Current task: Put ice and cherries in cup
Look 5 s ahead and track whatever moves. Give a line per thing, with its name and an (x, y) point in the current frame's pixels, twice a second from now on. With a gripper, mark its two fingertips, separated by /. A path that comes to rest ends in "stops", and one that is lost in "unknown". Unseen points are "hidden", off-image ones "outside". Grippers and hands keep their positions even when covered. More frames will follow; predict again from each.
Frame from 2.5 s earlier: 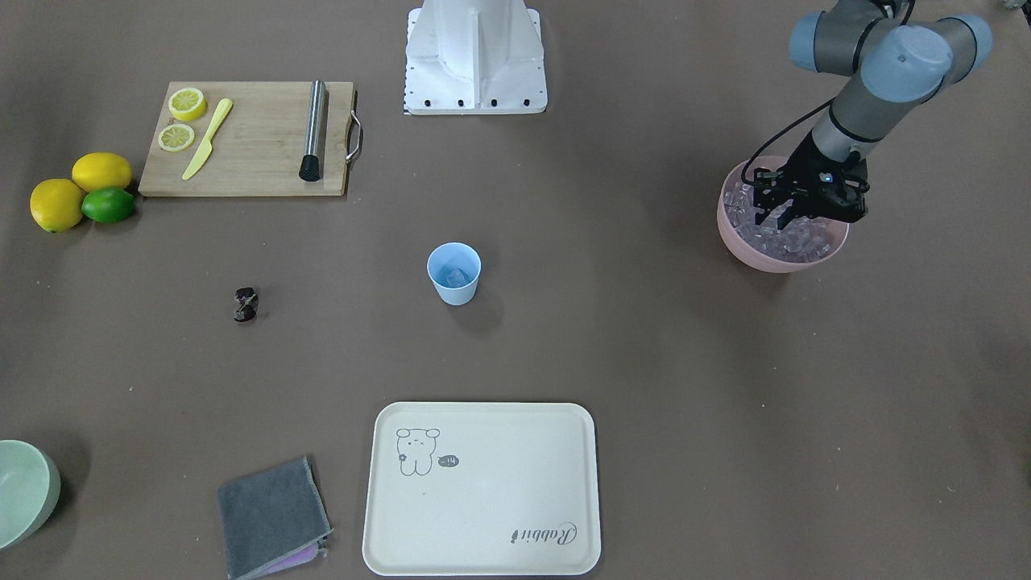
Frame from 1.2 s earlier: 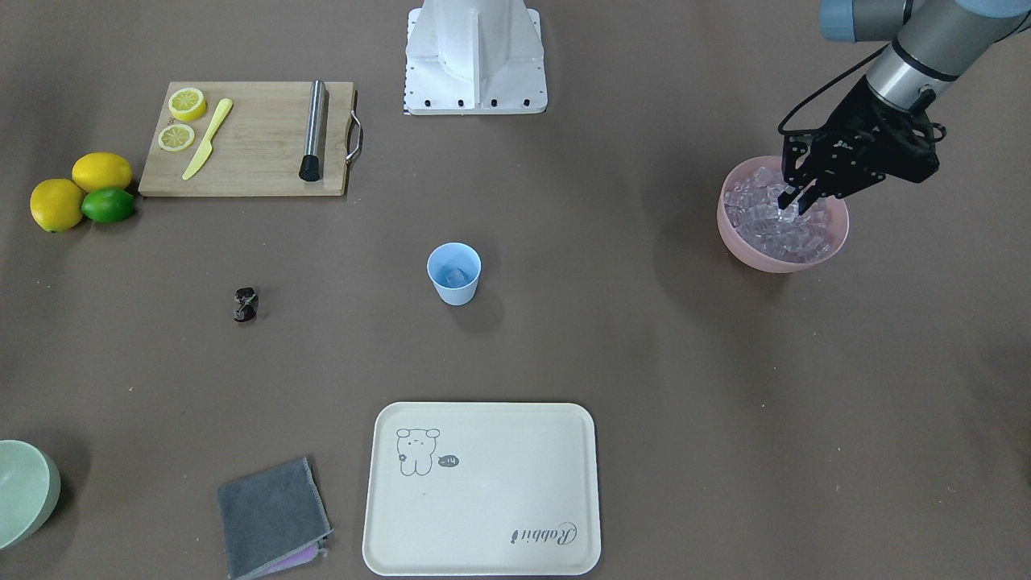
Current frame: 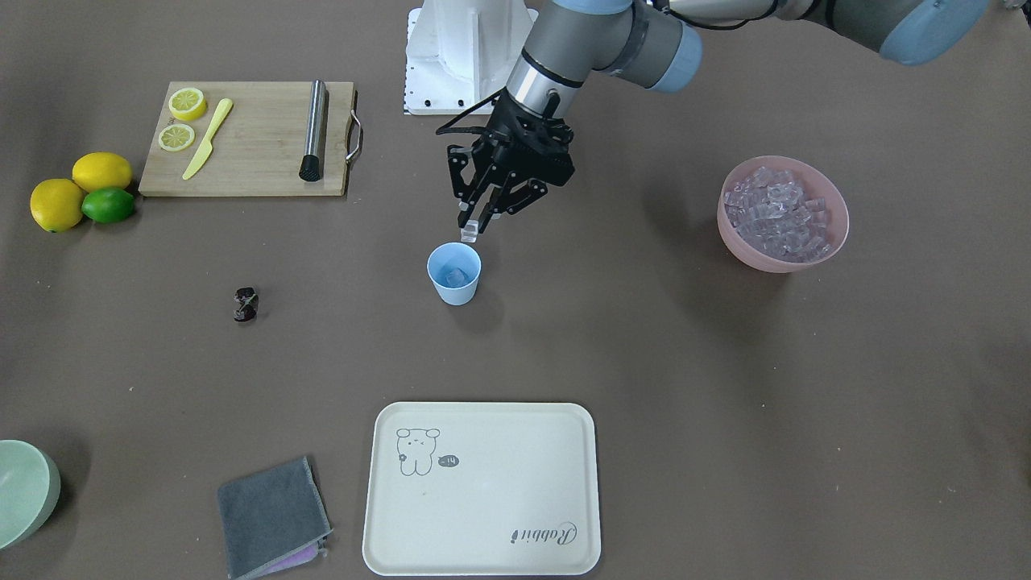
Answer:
clear ice cube: (469, 232) (466, 246) (464, 261) (460, 270) (456, 275) stops
robot's left gripper: (481, 228)/(466, 224) (460, 261)/(445, 258) (468, 268)/(454, 265) (481, 265)/(442, 258) (516, 235)/(453, 221) (658, 227)/(585, 213) (727, 220)/(651, 205) (732, 214)/(655, 199) (732, 213)/(655, 197) (736, 205)/(660, 188) (737, 201)/(661, 184)
robot's right gripper: outside outside outside outside outside outside (112, 260)/(41, 290) (217, 272)/(149, 296) (259, 279)/(193, 286) (277, 288)/(216, 287) (278, 295)/(220, 293)

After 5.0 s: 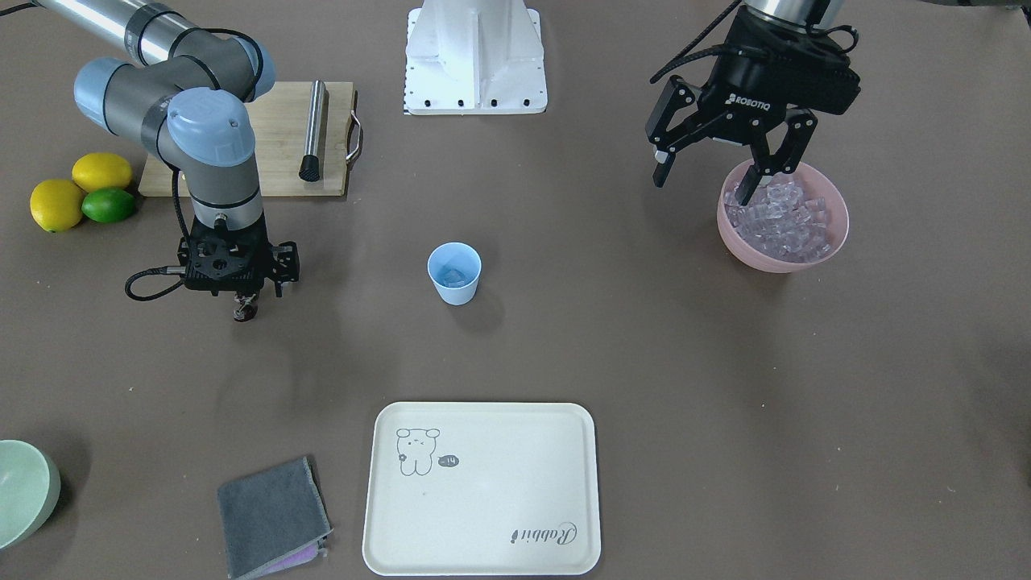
robot's right gripper: (278, 294)/(220, 292) (274, 306)/(222, 305) (257, 313)/(234, 312) (242, 314)/(242, 314) (235, 313)/(235, 313) (244, 309)/(234, 309) (264, 309)/(210, 307) (266, 301)/(203, 297) (268, 296)/(211, 293) (253, 301)/(231, 300) (250, 303)/(232, 302)

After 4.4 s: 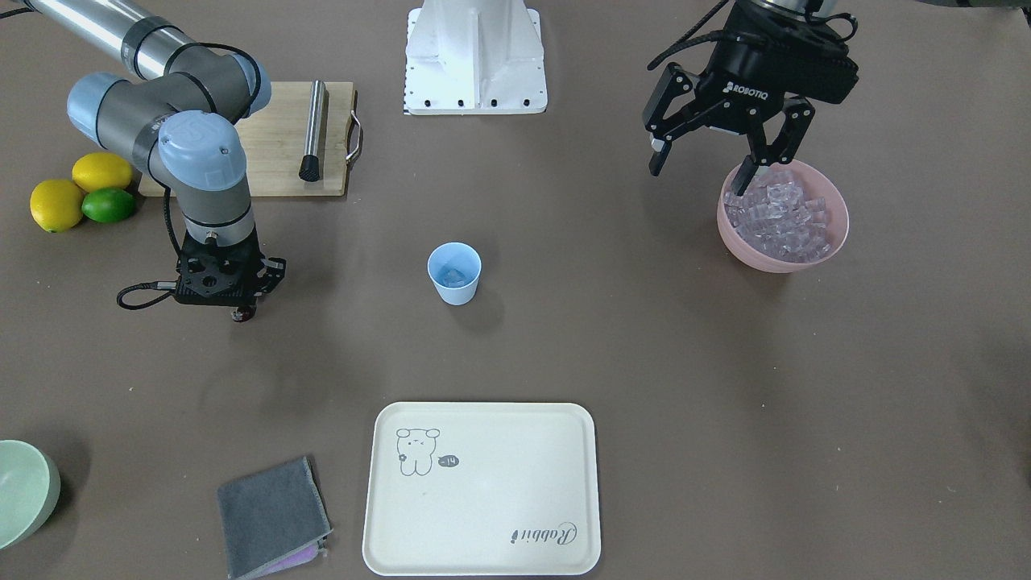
dark cherries: (243, 306) (242, 309) (246, 310) (304, 291) (363, 272) (411, 263) (451, 260) (460, 264) (456, 271) stops
robot's left gripper: (733, 191)/(657, 173) (733, 191)/(657, 172) (734, 190)/(658, 172) (737, 191)/(661, 174) (744, 193)/(667, 176) (772, 200)/(692, 184) (775, 204)/(696, 188) (775, 203)/(695, 187) (774, 204)/(695, 188) (777, 205)/(697, 188) (855, 209)/(772, 189)
robot's right gripper: (256, 300)/(229, 299) (251, 303)/(231, 302) (239, 305)/(235, 305) (253, 300)/(250, 300) (349, 270)/(346, 271) (429, 236)/(426, 237) (461, 248)/(458, 249) (453, 257)/(451, 258) (456, 259)/(445, 262) (479, 244)/(424, 257) (442, 211)/(376, 222)

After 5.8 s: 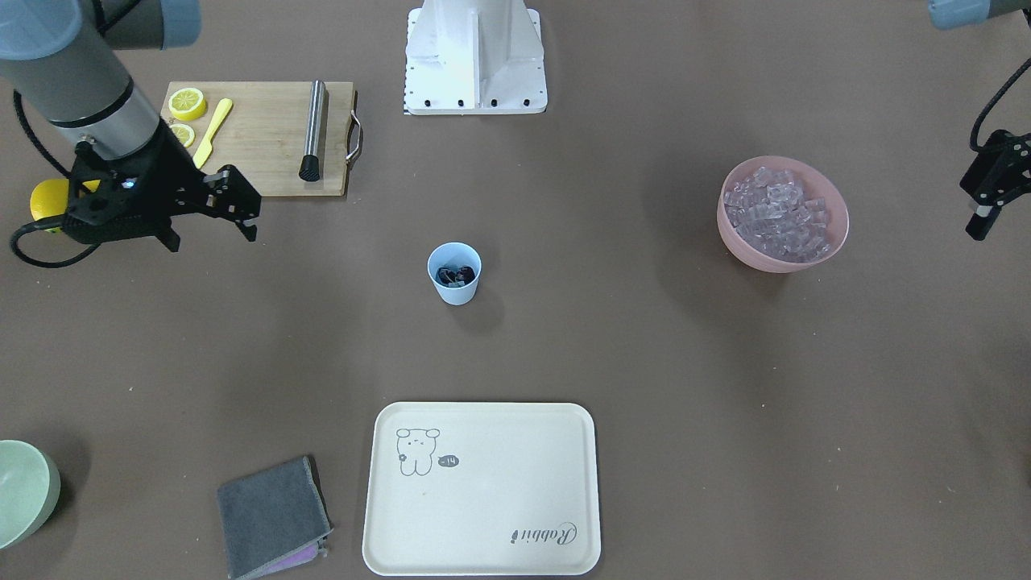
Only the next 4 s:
robot's left gripper: outside/(977, 235) outside outside outside outside outside outside stops
robot's right gripper: (252, 238)/(181, 247) (101, 240)/(25, 251) outside outside outside outside outside stops

